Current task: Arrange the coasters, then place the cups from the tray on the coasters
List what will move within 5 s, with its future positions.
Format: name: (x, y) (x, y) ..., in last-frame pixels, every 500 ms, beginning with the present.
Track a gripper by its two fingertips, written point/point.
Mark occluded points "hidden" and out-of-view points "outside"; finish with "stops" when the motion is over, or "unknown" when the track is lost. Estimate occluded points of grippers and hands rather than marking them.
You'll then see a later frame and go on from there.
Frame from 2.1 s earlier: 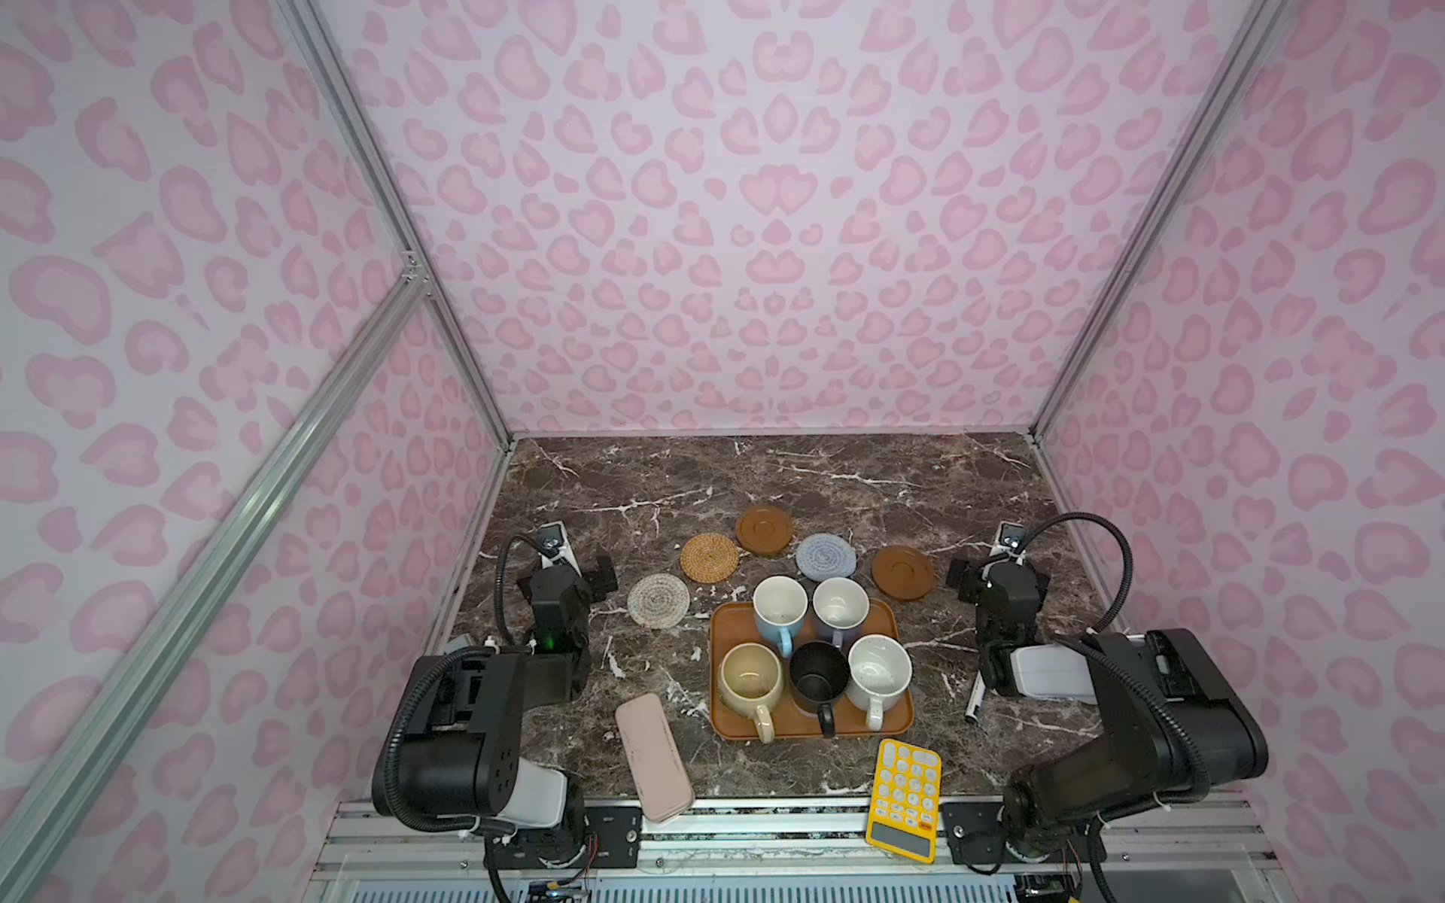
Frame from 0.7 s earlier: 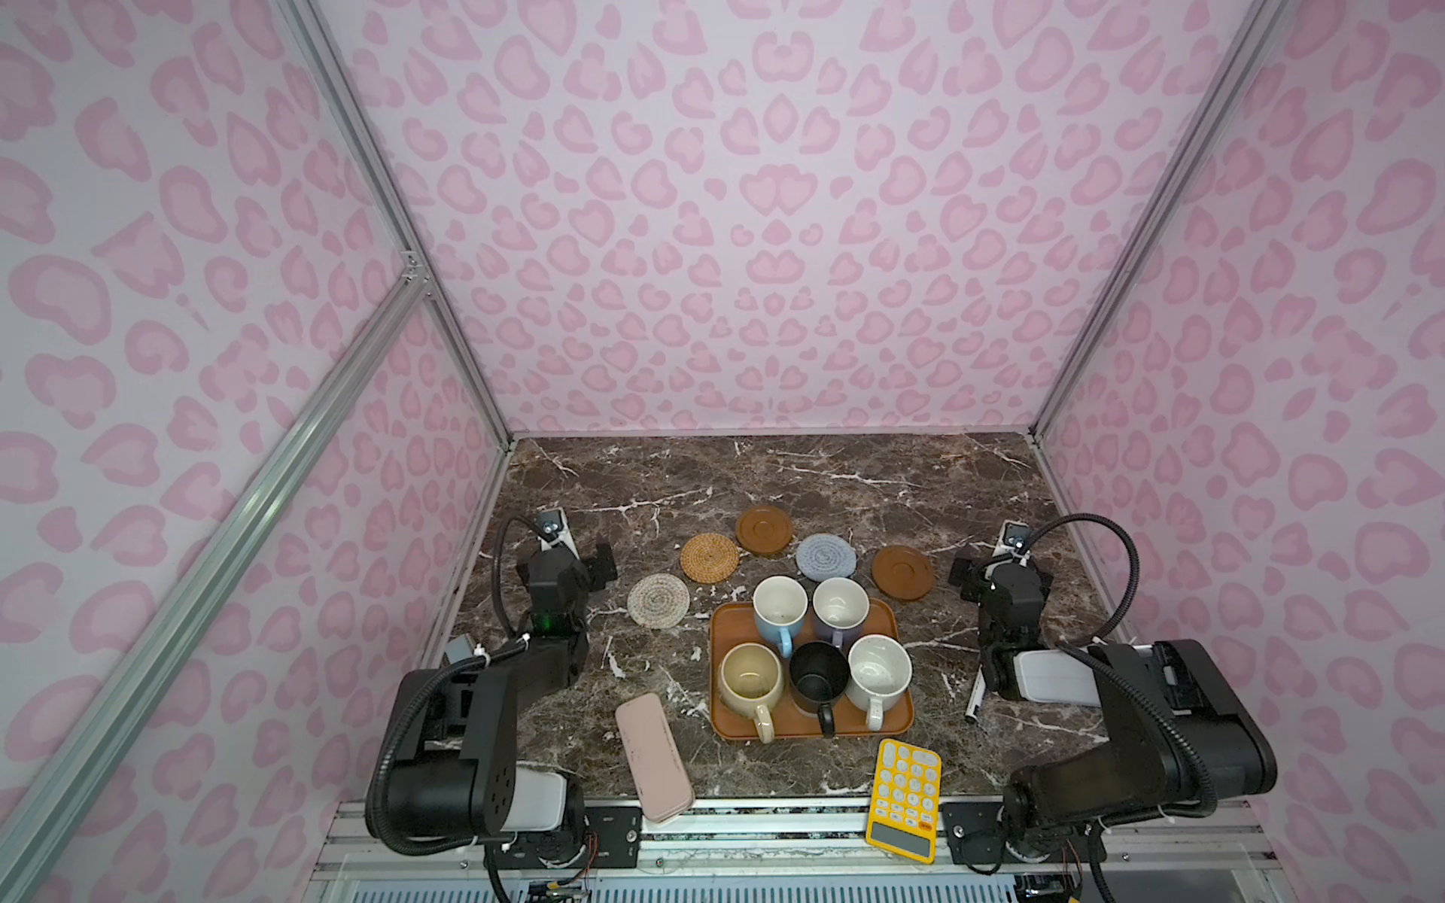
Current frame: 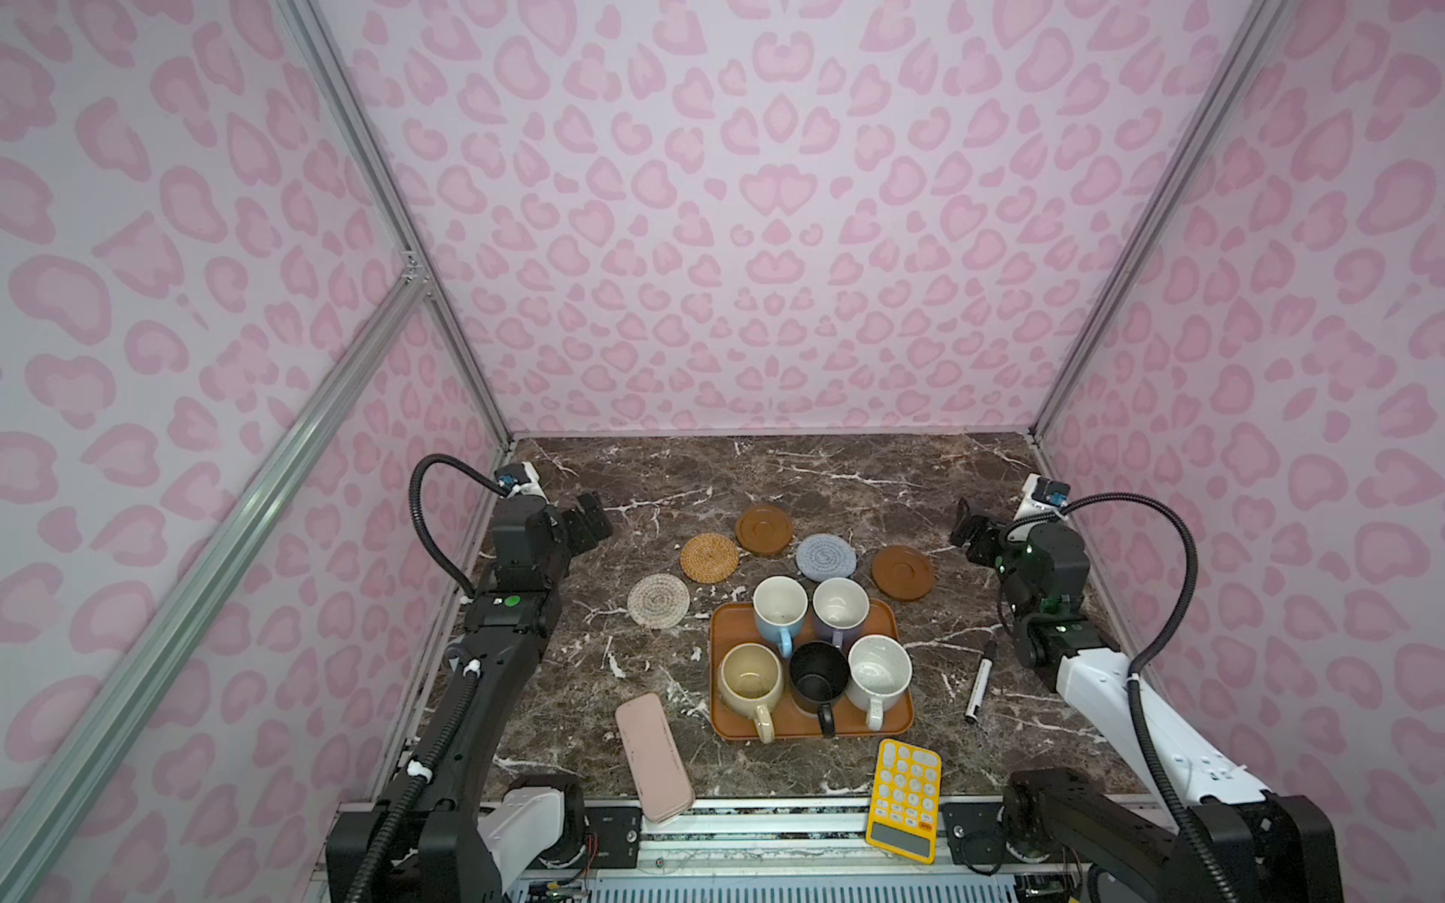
cream woven coaster: (659, 600) (659, 600) (656, 591) (652, 581) (648, 566) (646, 555) stops
robot's left gripper: (542, 517)/(594, 494) (623, 576)/(665, 561) (645, 596)/(676, 587) (649, 588)/(674, 582) (639, 555)/(662, 548) (638, 546)/(664, 538) (645, 520)/(674, 510) (691, 562)/(714, 557) (696, 554)/(716, 551) (689, 545)/(709, 542) (673, 513)/(722, 501)
robot's right gripper: (960, 500)/(1016, 516) (850, 511)/(901, 502) (826, 519)/(875, 507) (825, 529)/(873, 516) (826, 533)/(874, 519) (823, 529)/(871, 516) (825, 525)/(873, 511) (825, 531)/(873, 518) stops

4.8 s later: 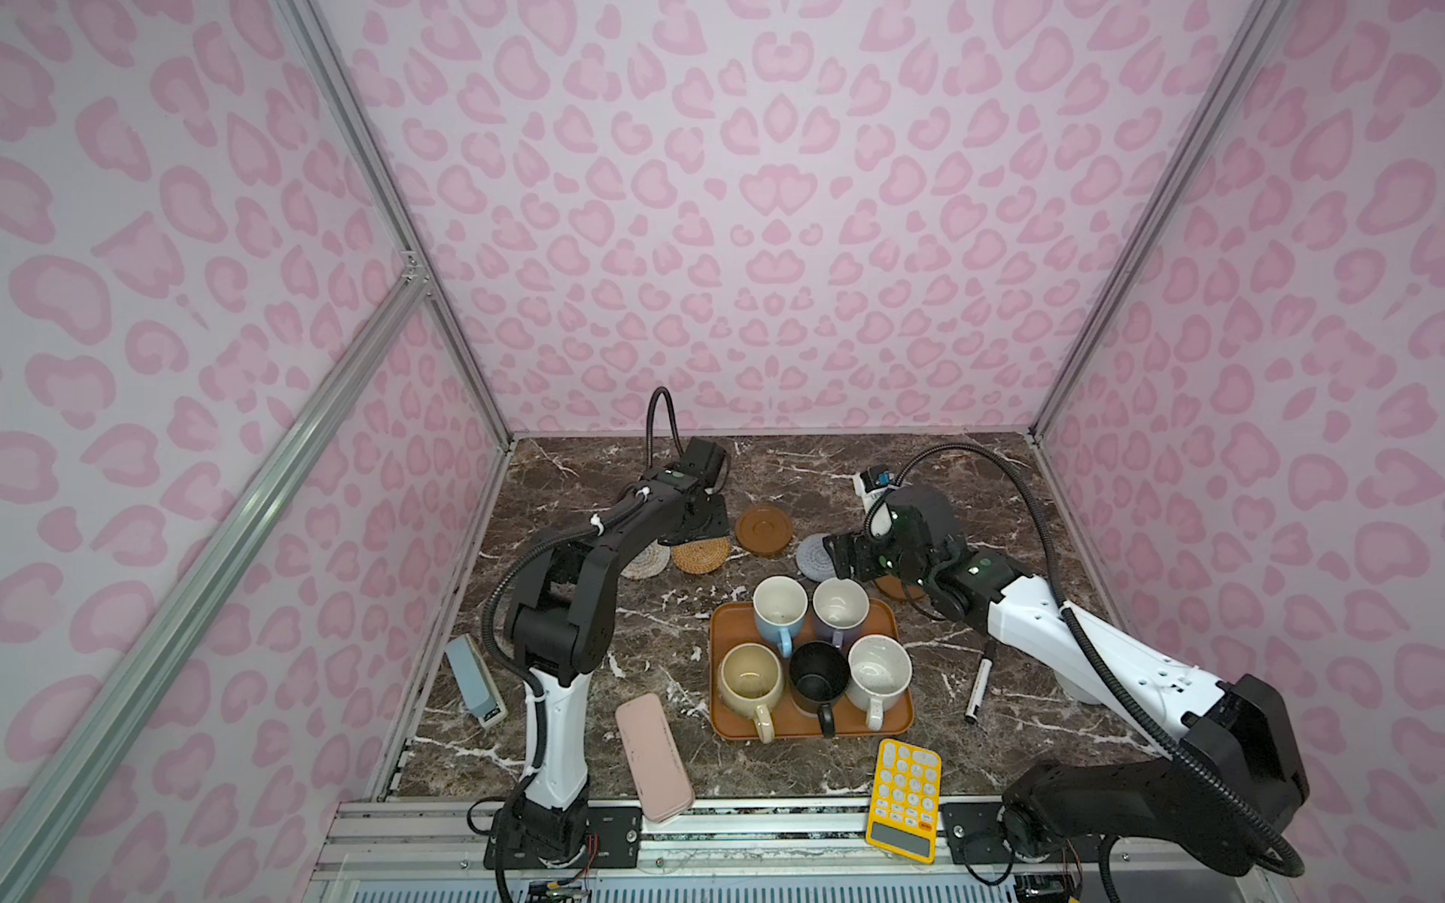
robot's left gripper: (691, 526)/(718, 521) (652, 496)/(700, 480) (658, 487)/(707, 472) (707, 495)/(755, 490) (719, 503)/(757, 504) (728, 515)/(751, 517) (735, 525)/(746, 526) (736, 533)/(741, 533) (735, 538)/(741, 539) (733, 518)/(749, 518) (696, 517)/(749, 510)
robot's right gripper: (824, 542)/(871, 528) (858, 519)/(912, 512) (896, 509)/(949, 512) (882, 511)/(933, 515) (876, 521)/(924, 525) (873, 525)/(920, 528) (870, 531)/(917, 534) (864, 533)/(910, 535) stops

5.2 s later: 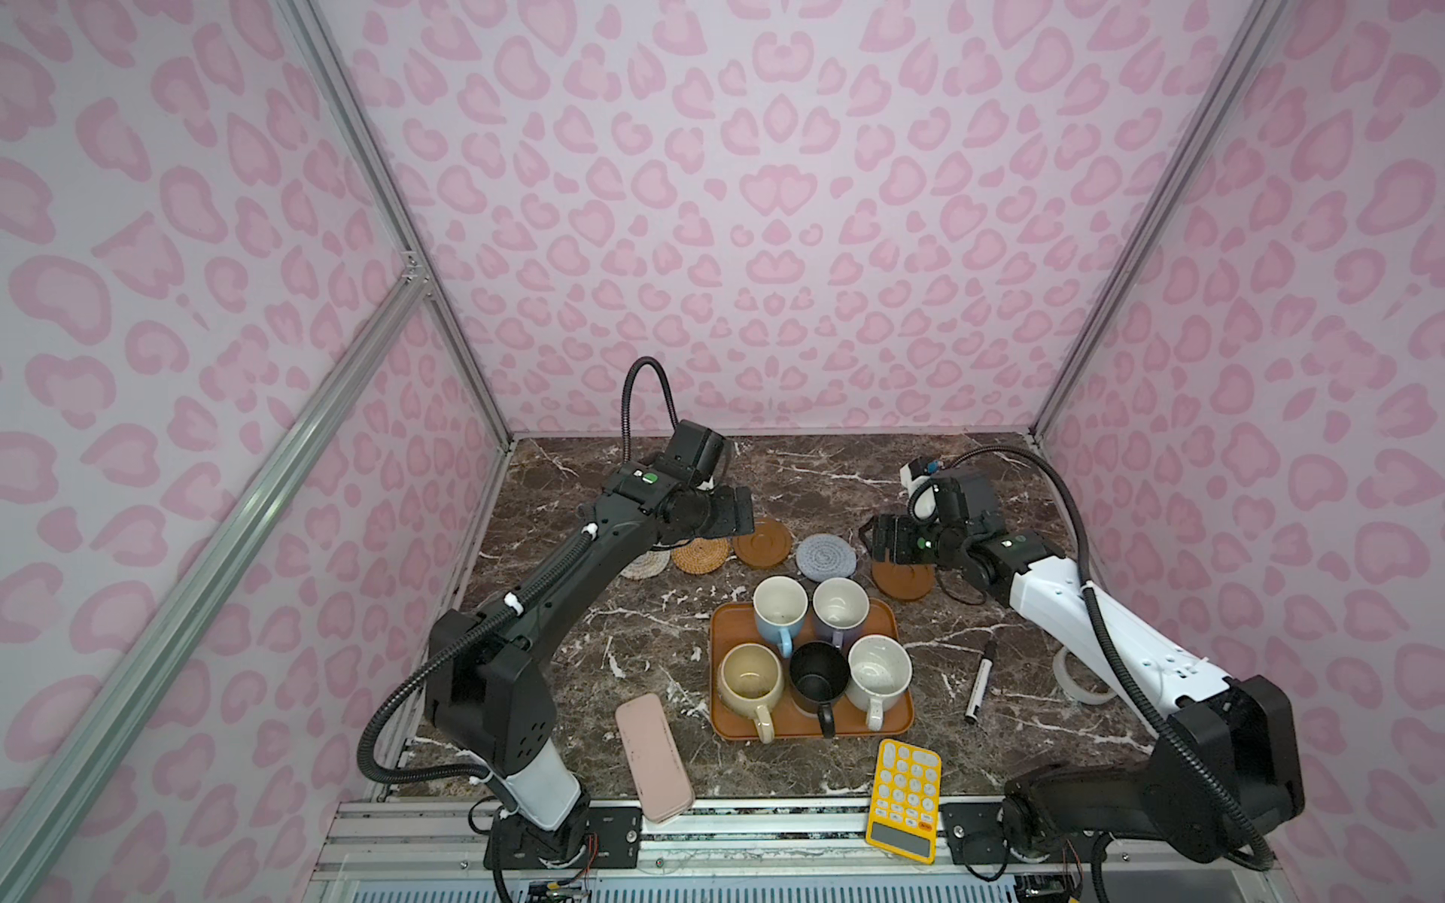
robot's left gripper: (695, 523)/(749, 514) (706, 529)/(757, 519) (706, 544)/(756, 531) (705, 553)/(755, 539) (705, 555)/(755, 542) (705, 555)/(755, 542) (698, 550)/(748, 536) (696, 550)/(746, 538) (704, 554)/(754, 545) (708, 558)/(757, 549) (705, 570)/(754, 561)
robot's right gripper: (859, 533)/(905, 534) (826, 541)/(860, 536) (814, 563)/(837, 559) (812, 571)/(832, 567) (817, 553)/(836, 551) (807, 537)/(833, 534) (803, 516)/(857, 508) (838, 530)/(895, 526) (894, 551)/(939, 560) (893, 571)/(914, 575) (879, 576)/(898, 579)

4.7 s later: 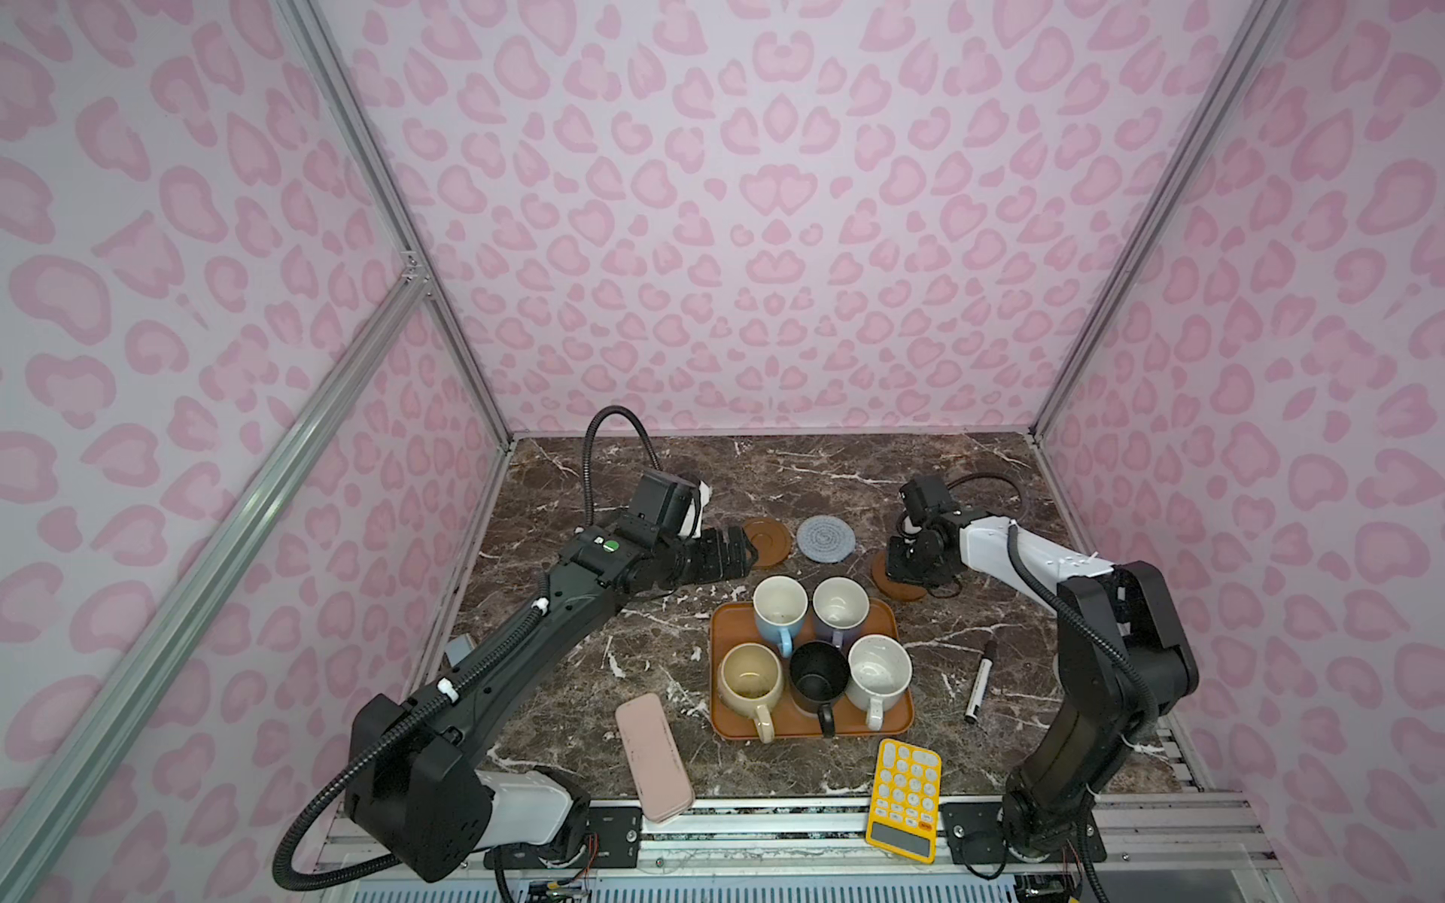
robot's left gripper: (707, 562)/(756, 553) (704, 571)/(754, 562) (703, 576)/(752, 566) (702, 577)/(752, 567) (698, 576)/(748, 565) (683, 578)/(735, 566) (703, 587)/(756, 575) (719, 622)/(775, 609) (726, 631)/(777, 618) (752, 631)/(799, 620) (772, 628)/(806, 623)
robot's right gripper: (888, 573)/(907, 577) (877, 572)/(895, 574) (882, 549)/(897, 552) (882, 541)/(898, 543) (888, 515)/(909, 518) (889, 485)/(938, 489) (917, 501)/(970, 516) (868, 541)/(917, 541) (870, 564)/(925, 557) (875, 573)/(930, 565) (873, 578)/(926, 571)

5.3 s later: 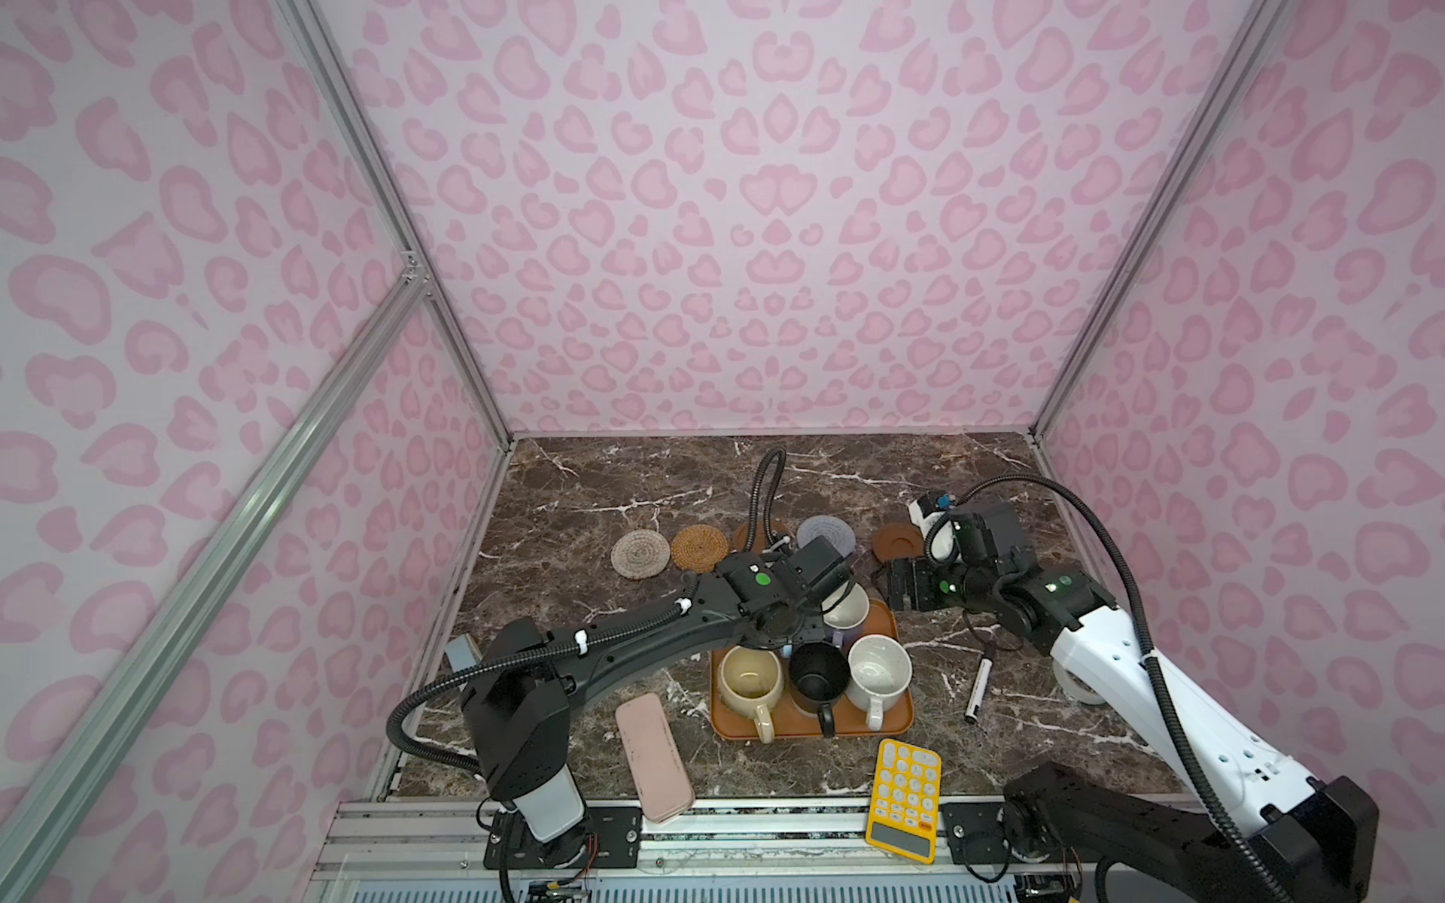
light blue mug: (779, 610) hidden hidden hidden hidden hidden hidden hidden hidden (689, 542) (634, 526)
robot's left gripper: (782, 622)/(810, 619) (779, 629)/(805, 626) (782, 631)/(802, 629) (780, 633)/(798, 631) (786, 631)/(790, 631) (781, 633)/(796, 632) (787, 630)/(793, 630) (788, 617)/(794, 616) (758, 586)/(764, 586) (676, 557)/(682, 556) (611, 552)/(617, 551)
robot's right gripper: (872, 579)/(924, 572) (872, 578)/(924, 571) (875, 576)/(928, 570) (871, 576)/(924, 569) (869, 574)/(921, 567) (872, 575)/(923, 568) (873, 574)/(925, 567) (868, 572)/(918, 565) (828, 573)/(876, 556) (774, 571)/(822, 550) (744, 568)/(792, 548)

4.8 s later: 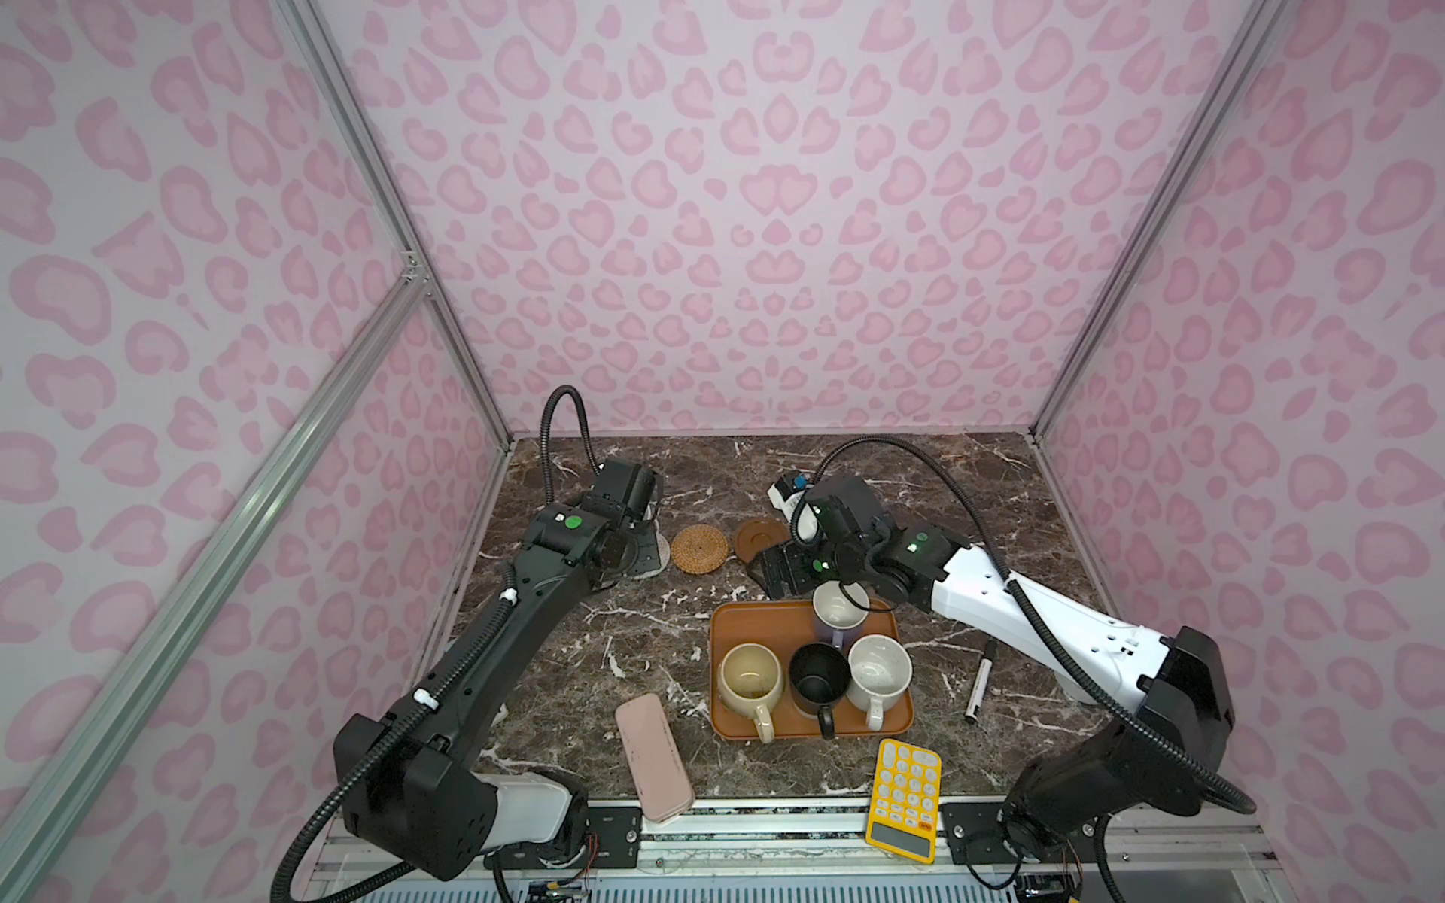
robot's left gripper: (626, 552)/(632, 551) (614, 544)/(620, 543) (624, 538)/(630, 538) (626, 545)/(632, 545) (621, 550)/(642, 547) (606, 543)/(658, 535) (594, 522)/(650, 505) (653, 565)/(706, 549) (699, 591)/(752, 576) (716, 597)/(768, 582) (718, 598)/(770, 584)
robot's right gripper: (748, 570)/(795, 549) (744, 568)/(791, 549) (754, 568)/(801, 550) (758, 569)/(805, 551) (760, 571)/(807, 552) (765, 569)/(812, 550) (810, 563)/(864, 544) (844, 601)/(883, 590) (829, 626)/(846, 621) (835, 636)/(848, 632) (842, 636)/(853, 633)

